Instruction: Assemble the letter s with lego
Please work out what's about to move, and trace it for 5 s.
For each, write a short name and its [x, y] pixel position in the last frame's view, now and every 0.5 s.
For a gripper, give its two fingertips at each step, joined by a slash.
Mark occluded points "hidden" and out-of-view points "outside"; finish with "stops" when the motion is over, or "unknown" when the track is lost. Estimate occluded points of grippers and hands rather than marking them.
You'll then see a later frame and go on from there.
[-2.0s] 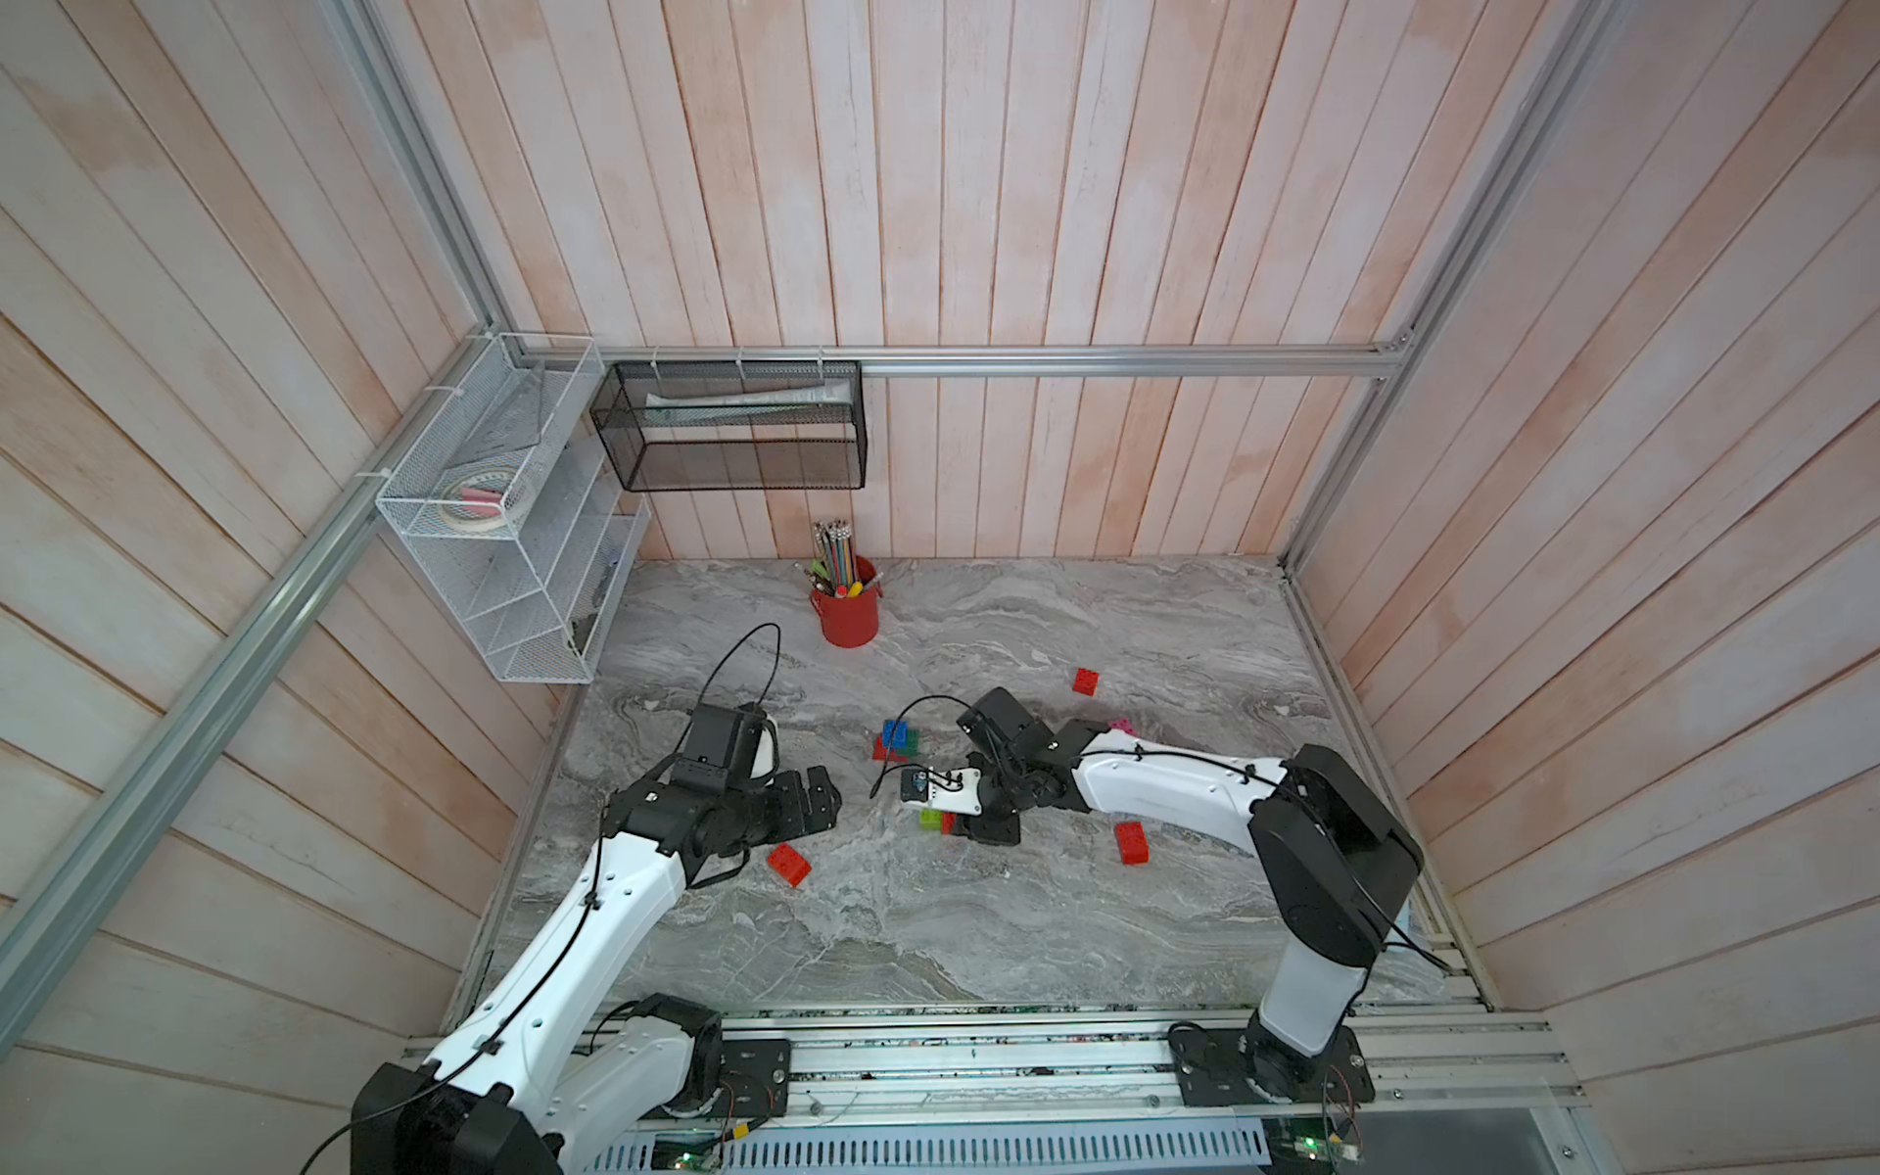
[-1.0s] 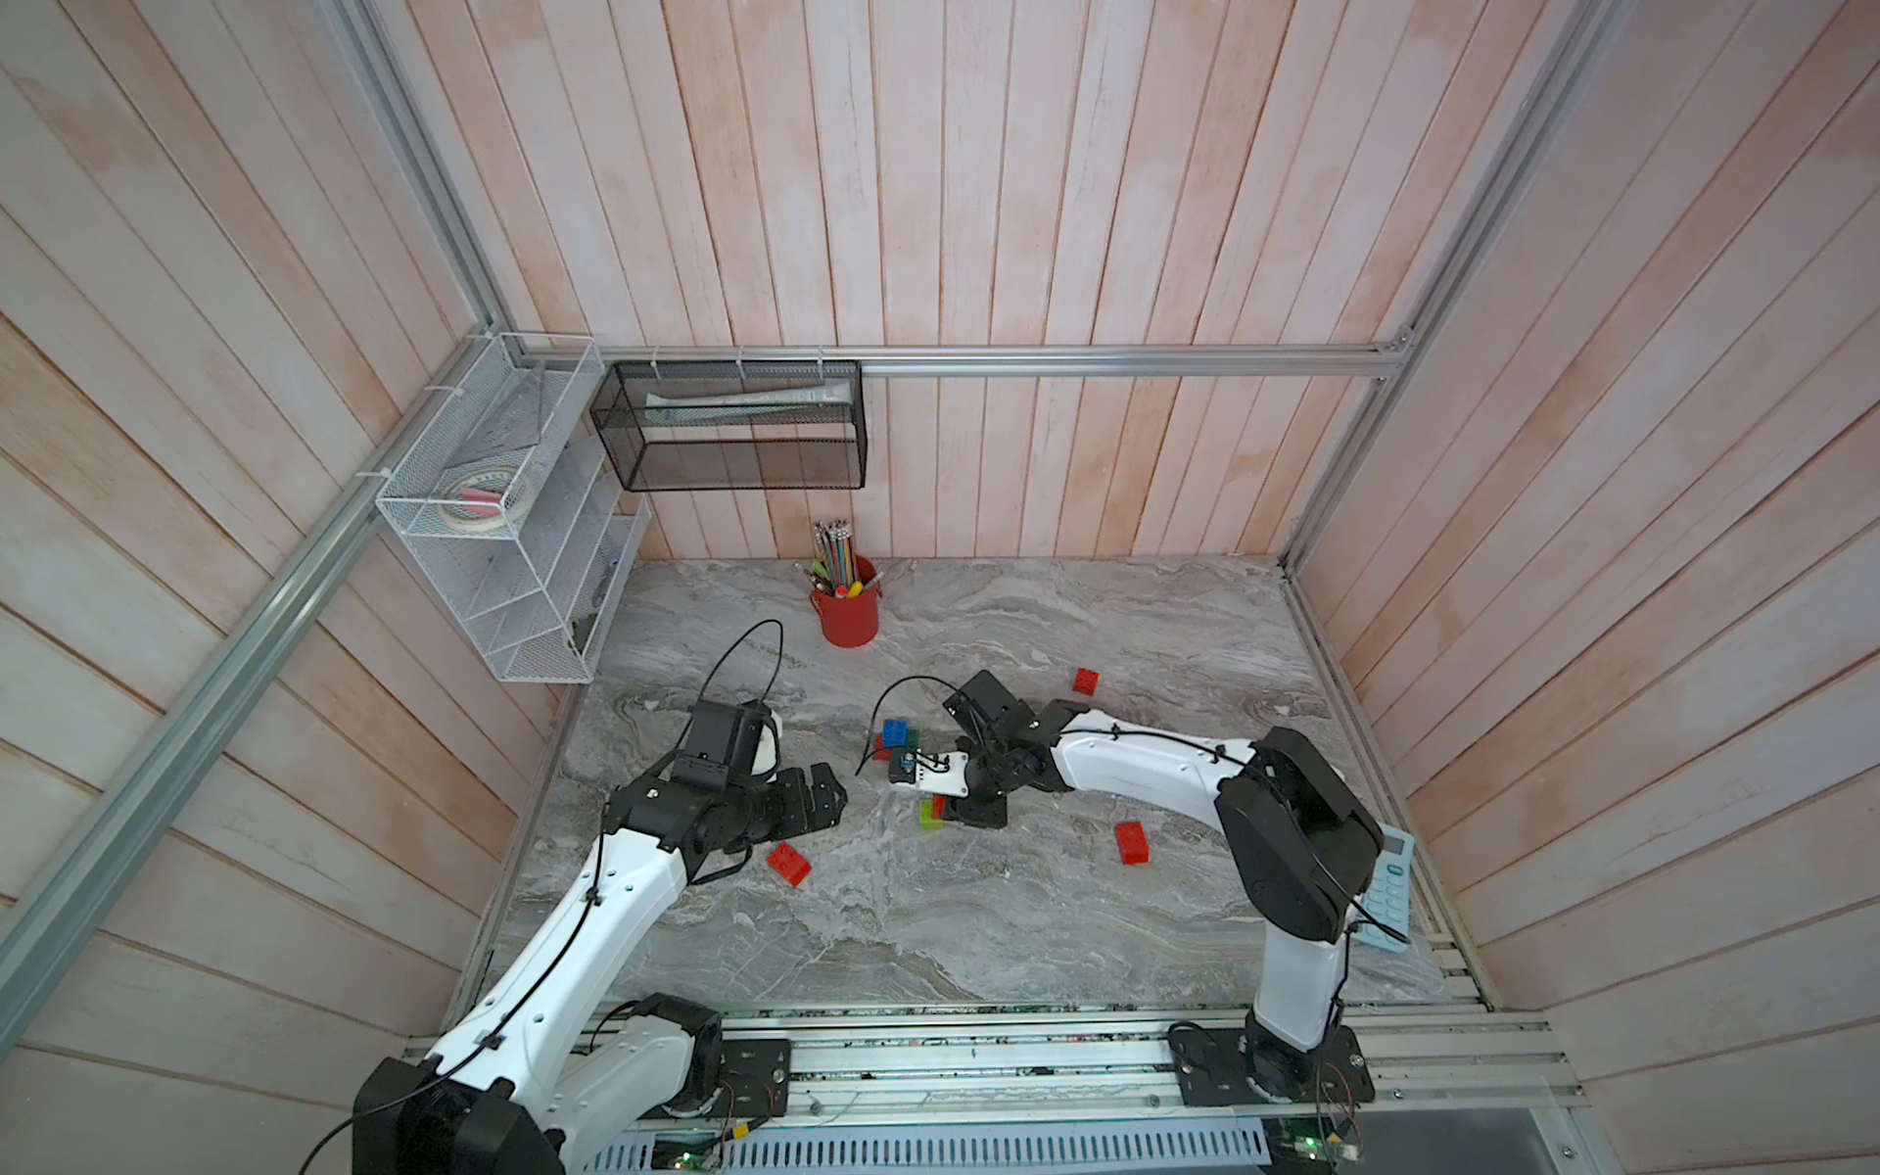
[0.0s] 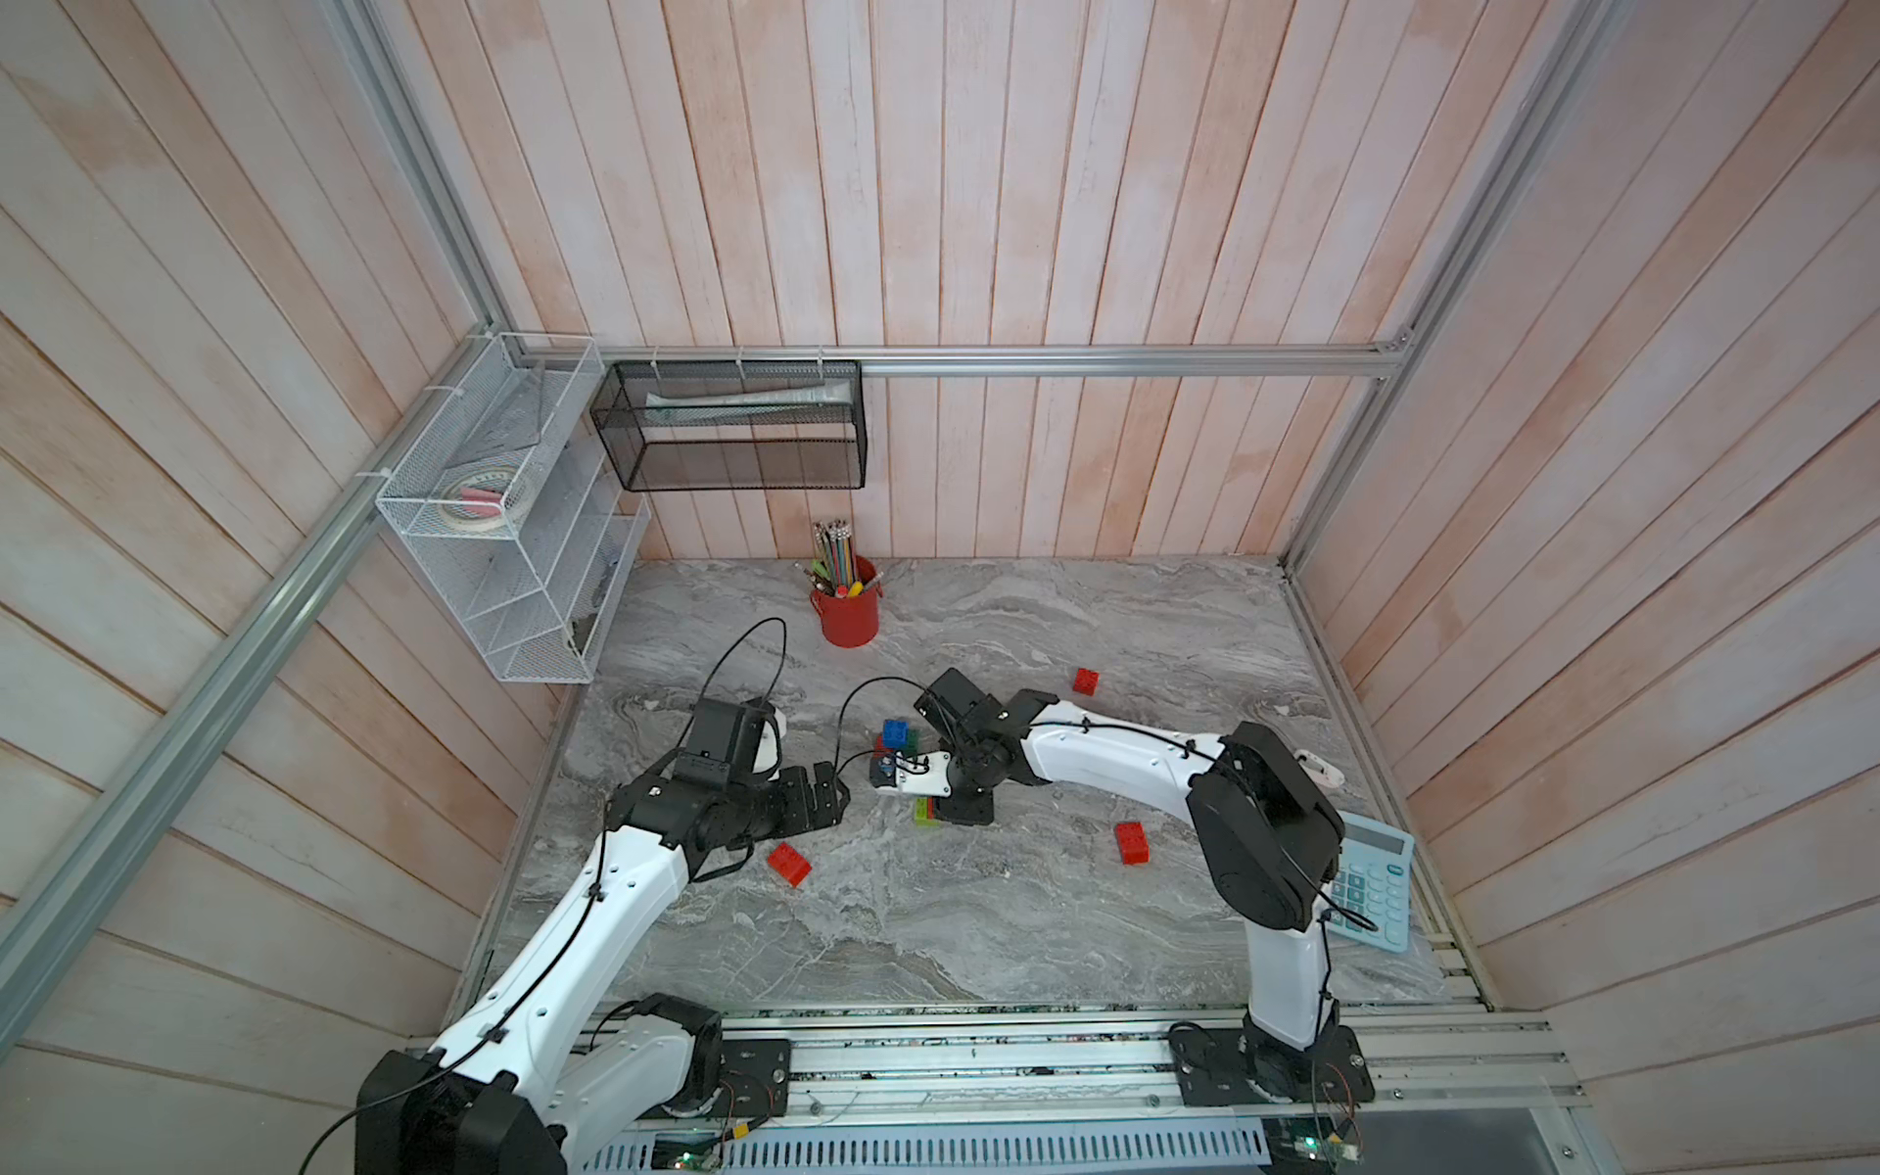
red lego brick: [946, 805] hidden hidden [940, 802] [940, 802] [940, 802] [940, 802] [940, 802] [940, 802] [940, 801] [931, 767]
robot's left gripper: [778, 813]/[846, 796] [779, 814]/[847, 797] [782, 814]/[850, 797] [798, 794]/[863, 779] [855, 756]/[906, 780] [908, 756]/[932, 809] [930, 775]/[943, 825] [932, 782]/[942, 823] [929, 792]/[936, 824] [926, 800]/[930, 822] [922, 771]/[927, 794]
robot's right gripper: [939, 817]/[938, 793] [937, 817]/[937, 793] [929, 815]/[930, 776] [959, 794]/[965, 747] [999, 784]/[1022, 741] [1022, 768]/[1057, 737] [1023, 762]/[1057, 735] [1024, 764]/[1058, 738] [1027, 767]/[1059, 740] [1026, 768]/[1058, 742] [1010, 750]/[1040, 739]

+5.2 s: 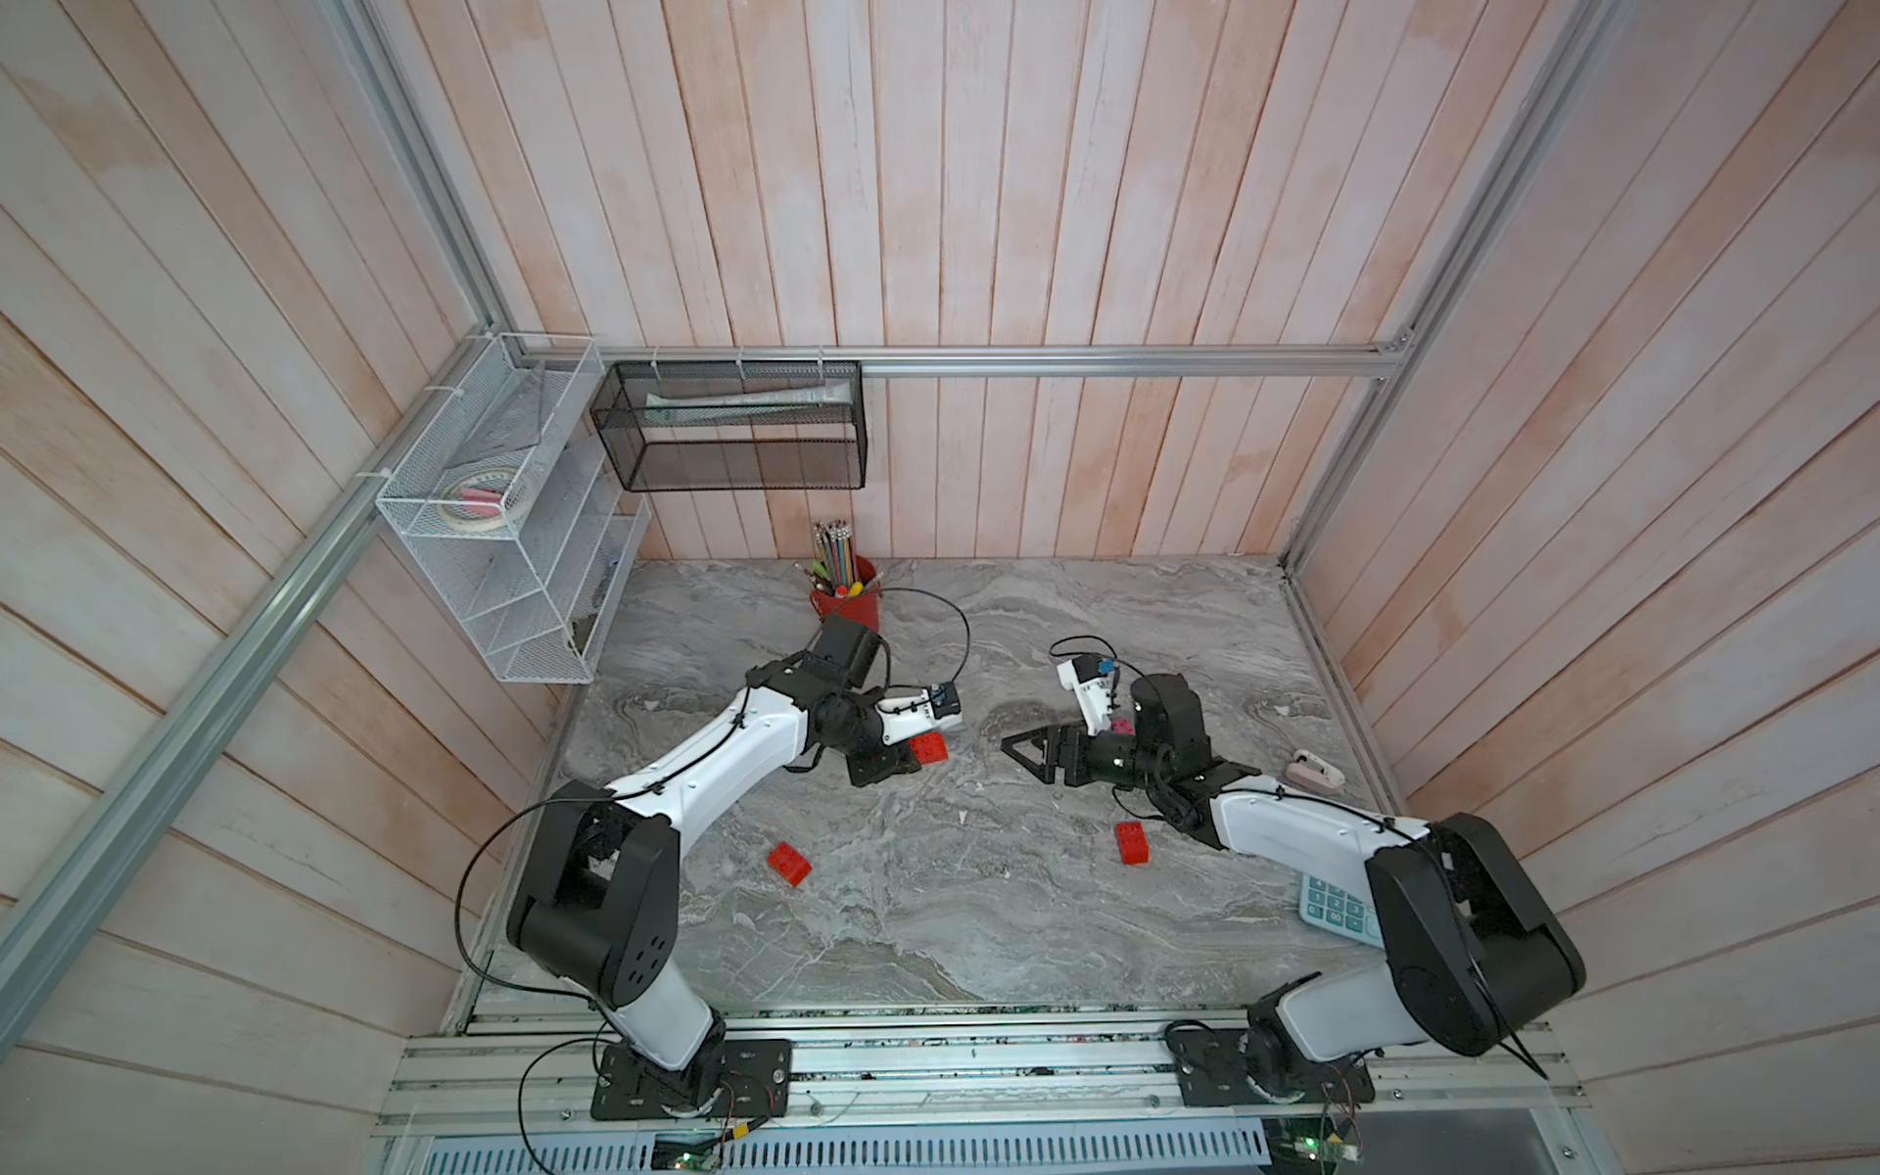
red lego brick: [925, 749] [905, 717] stops
robot's left gripper: [910, 745]/[915, 768] [888, 712]/[893, 735] stops
robot's right gripper: [1003, 743]/[1031, 739] [962, 741]/[984, 751] [931, 723]/[947, 741] [915, 729]/[931, 751] [908, 726]/[922, 748] stops

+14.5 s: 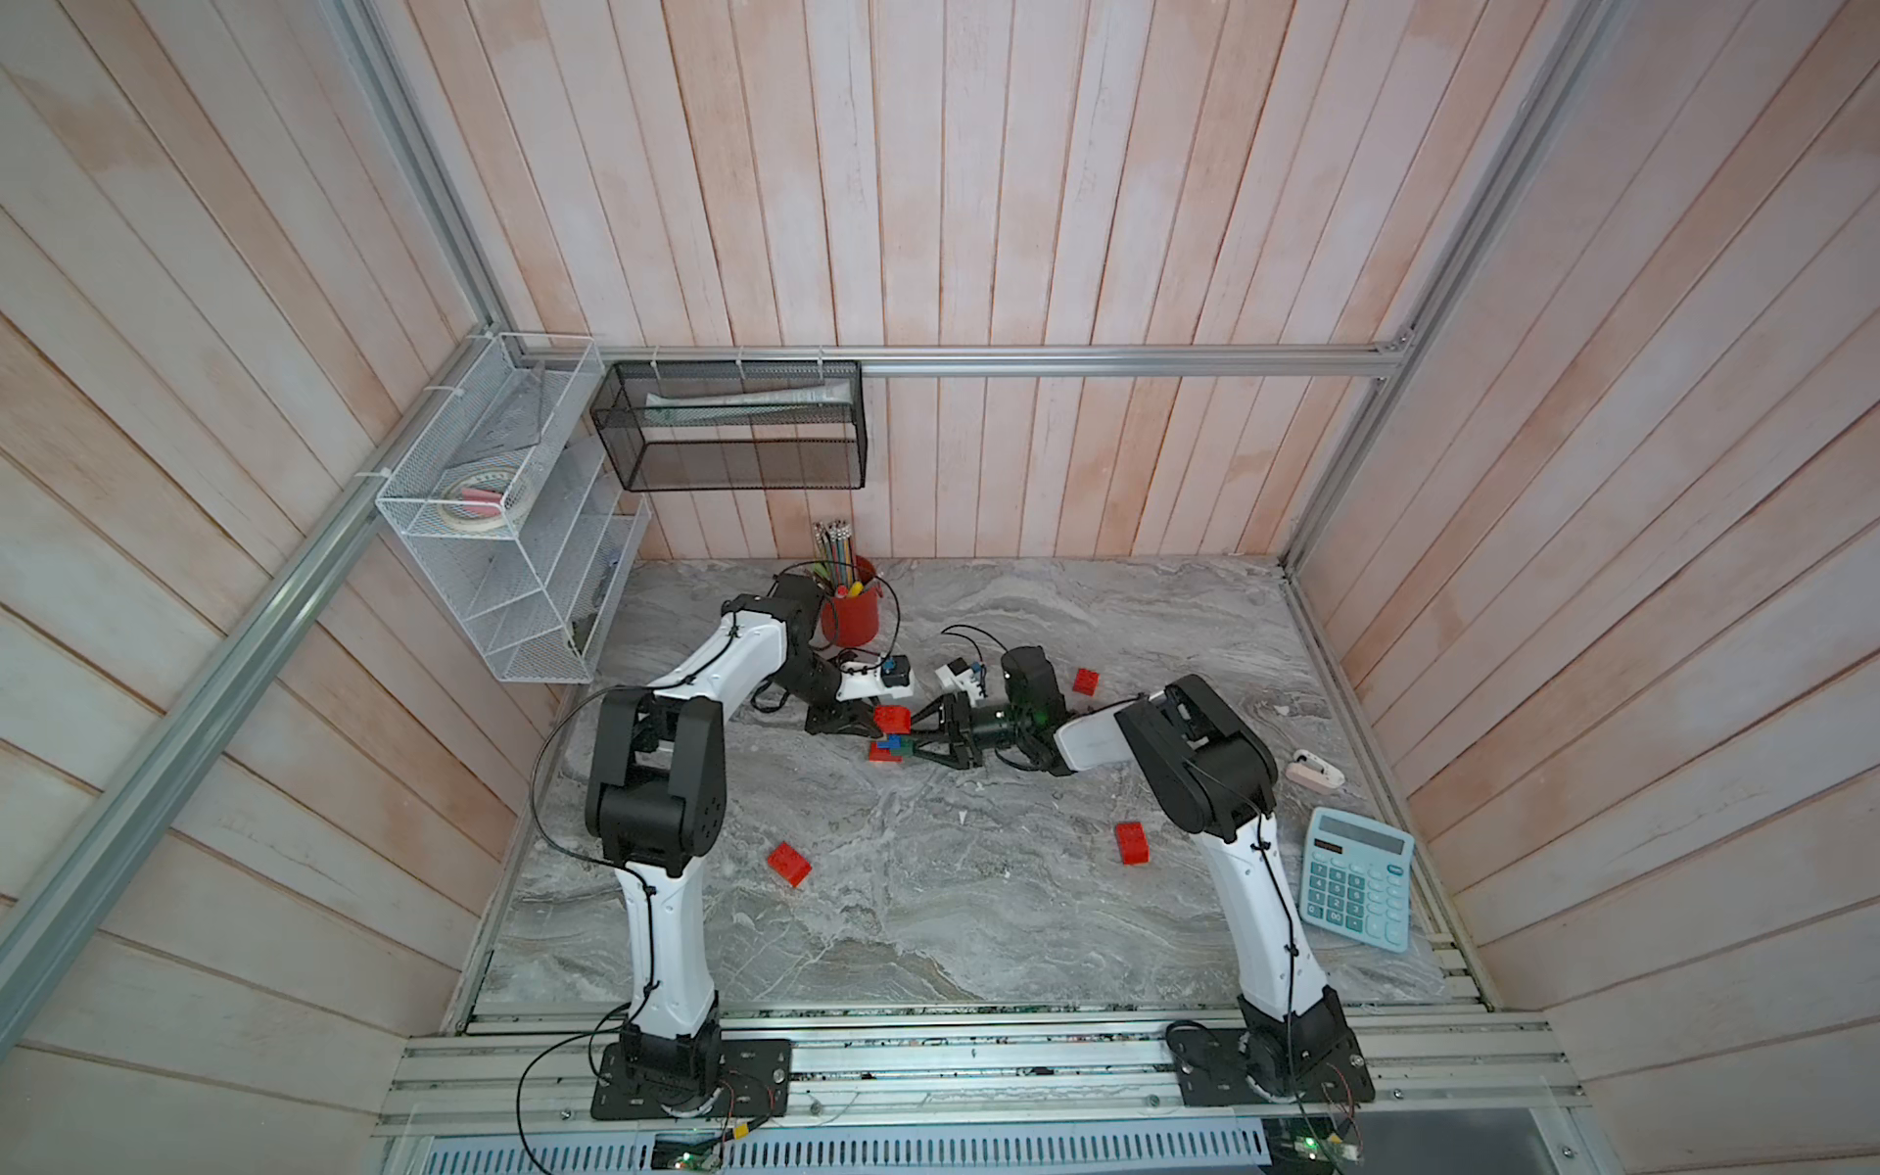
robot's left gripper: [882, 715]/[880, 735] [884, 714]/[881, 734] [884, 715]/[881, 735] [885, 715]/[882, 735] [885, 714]/[883, 735] [894, 709]/[891, 739] [892, 705]/[889, 741] [891, 689]/[887, 734] [889, 687]/[886, 733] [883, 666]/[884, 725] [864, 669]/[879, 732]
robot's right gripper: [897, 732]/[907, 751] [899, 733]/[909, 750] [899, 733]/[909, 749] [899, 734]/[909, 749] [899, 733]/[909, 749] [899, 733]/[909, 749] [898, 732]/[909, 749] [897, 728]/[907, 746] [904, 736]/[914, 754] [929, 723]/[941, 724] [923, 726]/[938, 698]

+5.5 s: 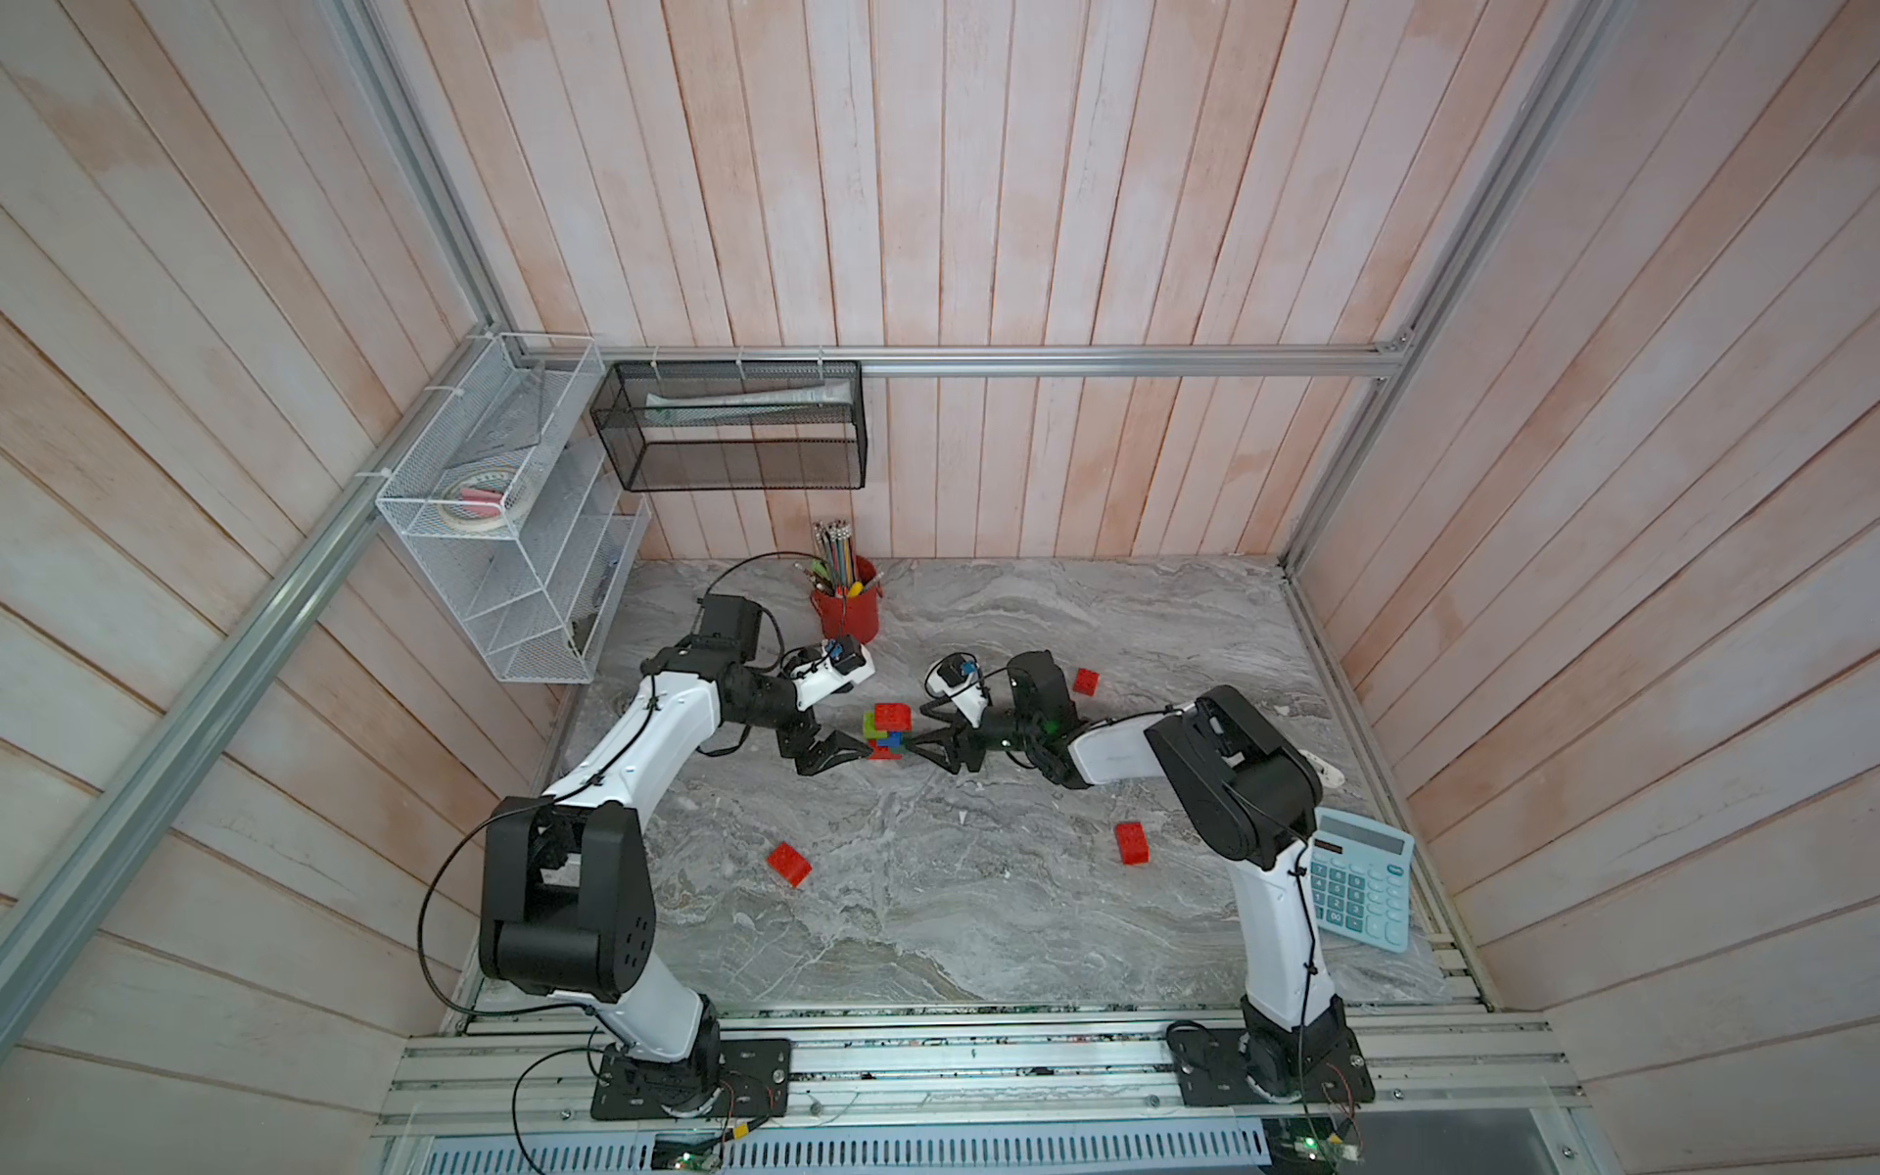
robot's right gripper: [904, 744]/[919, 712] [892, 748]/[905, 716] [885, 745]/[896, 716] [888, 750]/[895, 729] [887, 748]/[893, 732] [879, 747]/[884, 739] [875, 747]/[879, 748] [866, 742]/[871, 748] [862, 746]/[870, 757] stops

